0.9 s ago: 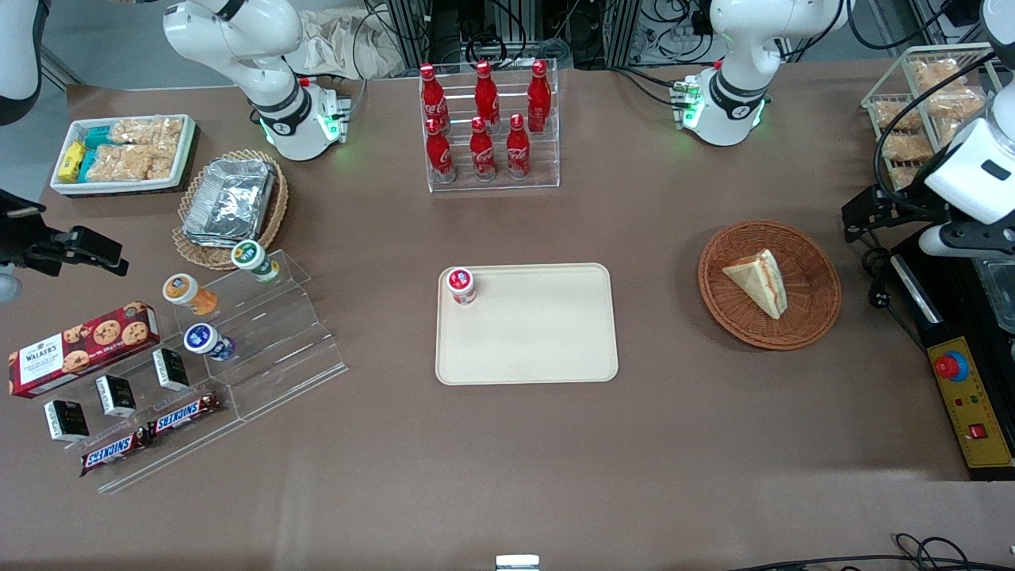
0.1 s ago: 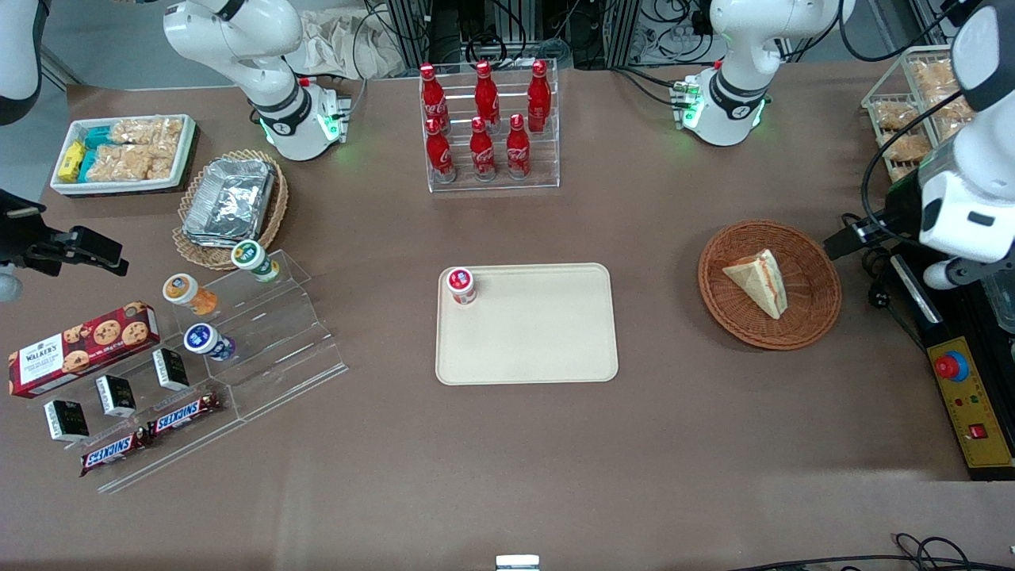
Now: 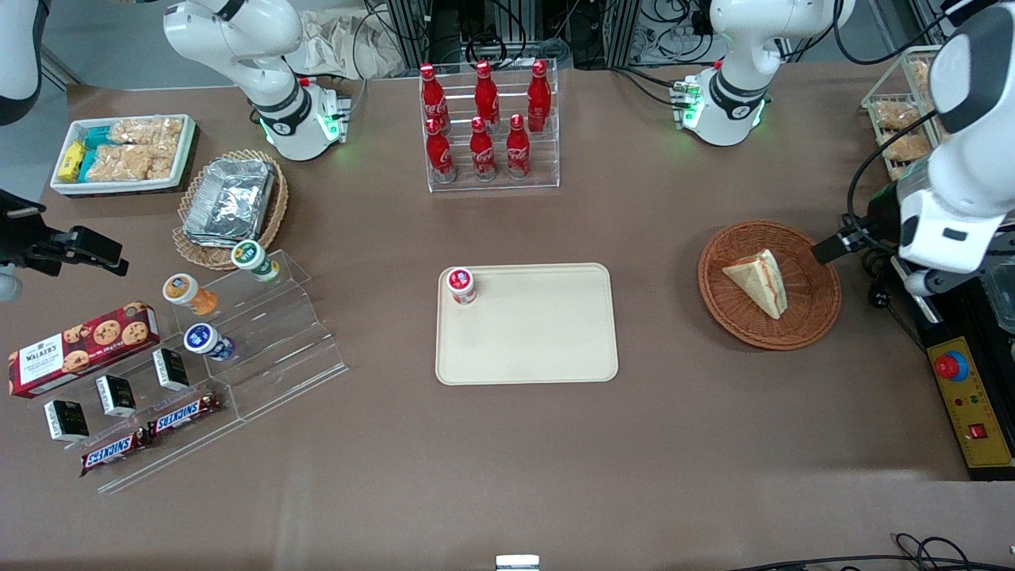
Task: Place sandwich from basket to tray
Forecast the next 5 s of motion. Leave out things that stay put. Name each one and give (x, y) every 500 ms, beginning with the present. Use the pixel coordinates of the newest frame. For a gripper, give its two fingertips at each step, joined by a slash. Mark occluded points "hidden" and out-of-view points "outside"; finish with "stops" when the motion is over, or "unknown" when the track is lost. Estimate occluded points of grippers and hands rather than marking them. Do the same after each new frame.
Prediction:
wrapped triangular sandwich: (760, 281) (760, 281) (760, 281) (760, 281) (760, 281) (767, 278) (801, 269) (847, 249) (813, 242) (706, 262) (655, 298)
gripper: (818, 258)/(868, 231) (774, 264)/(810, 234) (756, 276)/(786, 246) (747, 277)/(774, 249) (753, 284)/(772, 263) (756, 280)/(767, 269) (791, 268)/(800, 261) (862, 234)/(876, 228) (803, 225)/(820, 222) (695, 248)/(710, 248) (618, 300)/(631, 299)

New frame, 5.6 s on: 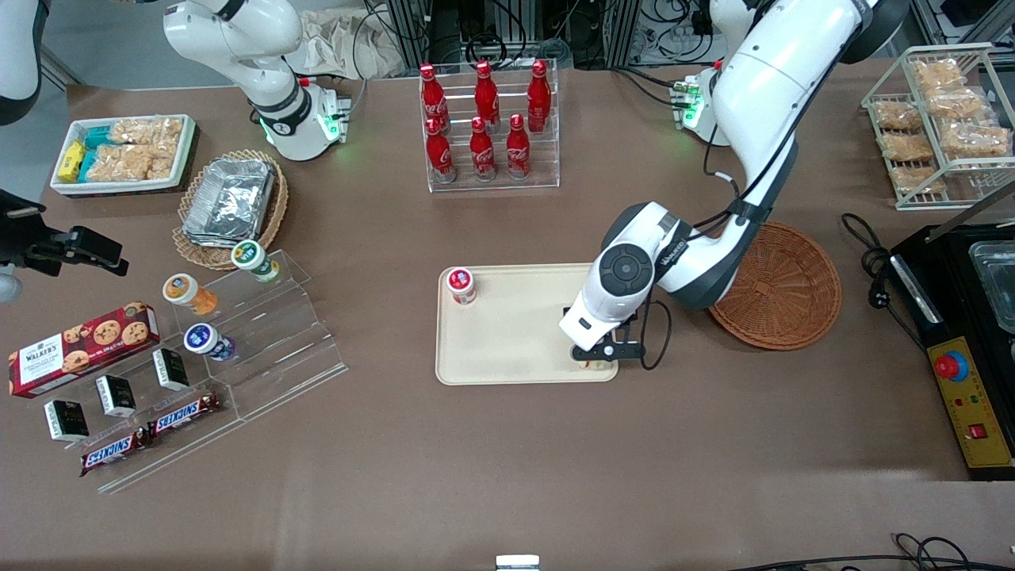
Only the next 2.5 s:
gripper: (589, 324)/(601, 323) (586, 322)/(596, 321) (573, 327)/(604, 325) (568, 340)/(612, 330) (645, 320)/(693, 296) (752, 251)/(809, 235)

